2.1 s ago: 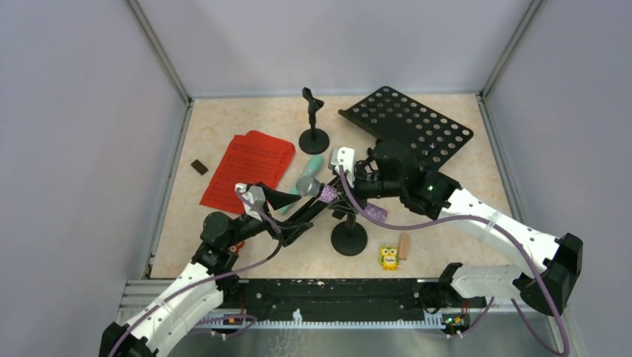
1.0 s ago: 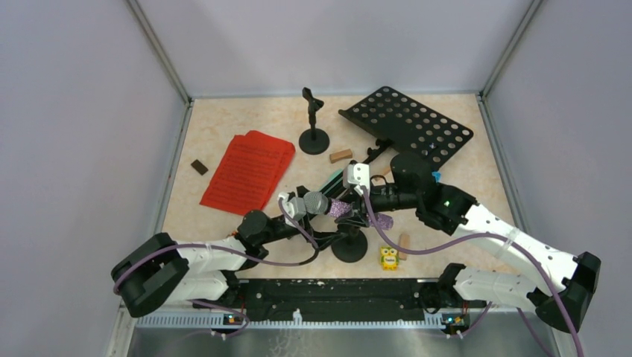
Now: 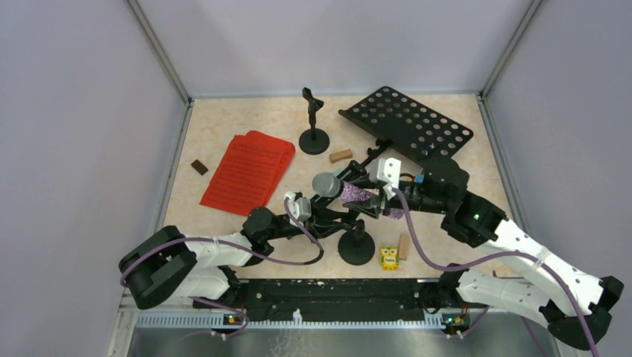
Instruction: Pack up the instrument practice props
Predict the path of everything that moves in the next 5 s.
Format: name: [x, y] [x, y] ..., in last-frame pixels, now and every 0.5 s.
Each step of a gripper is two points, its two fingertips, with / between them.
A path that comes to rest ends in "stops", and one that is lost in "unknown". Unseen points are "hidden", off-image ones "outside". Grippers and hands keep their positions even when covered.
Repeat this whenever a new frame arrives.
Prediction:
purple glitter microphone: [358, 196] [367, 185] [372, 176] [356, 170] [340, 164] [330, 160] [316, 161] [305, 163] [306, 167] [305, 178] [305, 181]
robot's left gripper: [351, 218]/[351, 223] [343, 204]/[350, 233] [323, 182]/[336, 212] [321, 166]/[335, 196] [336, 156]/[350, 185] [346, 170]/[351, 183] [315, 175]/[324, 180] [288, 171]/[299, 173] [300, 169]/[309, 176] [296, 184]/[304, 191] [293, 186]/[306, 196]
robot's right gripper: [343, 201]/[346, 186] [360, 173]/[369, 160] [357, 176]/[365, 162] [333, 161]/[339, 147] [323, 166]/[326, 151] [323, 164]/[327, 149] [361, 167]/[380, 139] [370, 185]/[389, 163] [370, 194]/[389, 172] [371, 200]/[389, 179] [370, 201]/[388, 181]

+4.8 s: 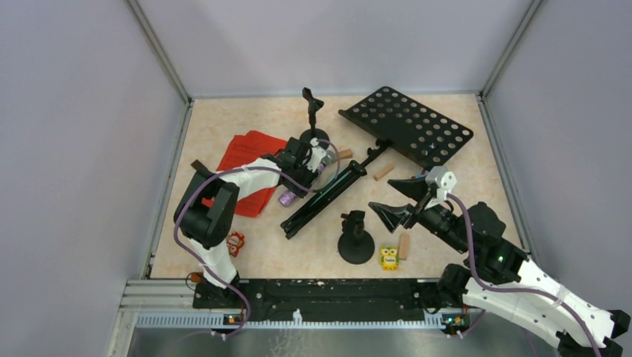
black round-base microphone stand: [355, 239] [355, 239] [355, 239] [355, 239] [355, 239] [356, 233] [343, 223] [320, 213] [316, 217] [285, 171] [279, 112]
robot's left gripper: [295, 186]/[306, 194] [292, 177]/[308, 189] [293, 162]/[313, 179] [280, 171]/[300, 197] [280, 185]/[298, 212] [286, 191]/[302, 218] [304, 190]/[315, 218] [332, 199]/[338, 227] [335, 204]/[337, 212] [288, 153]/[294, 156] [284, 94]/[288, 97]
robot's right gripper: [369, 201]/[387, 180] [371, 201]/[389, 182] [380, 212]/[398, 190] [361, 246]/[371, 218] [349, 237]/[358, 210] [350, 220]/[351, 217] [342, 200]/[345, 195] [316, 195]/[319, 190] [315, 199]/[318, 193] [335, 208]/[348, 183] [342, 223]/[355, 199]

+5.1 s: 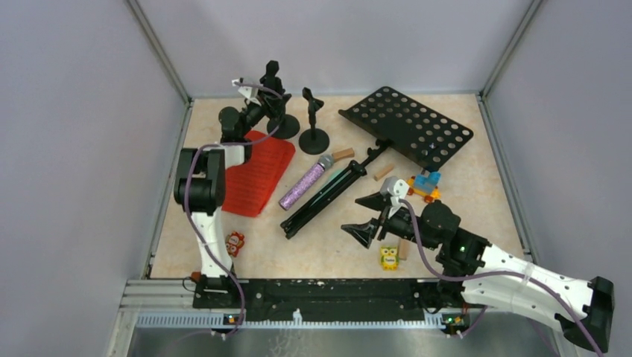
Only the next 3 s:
robot's left gripper: [285, 90]/[289, 94] [293, 95]/[297, 99] [286, 105]/[300, 116] [263, 112]/[283, 114] [236, 146]/[262, 145] [230, 182]/[257, 183] [234, 186]/[261, 188]
robot's right gripper: [342, 224]/[355, 200] [334, 228]/[347, 202] [337, 225]/[351, 201] [354, 217]/[375, 202] [385, 200]/[413, 199] [435, 184]/[463, 191] [452, 190]/[478, 198]

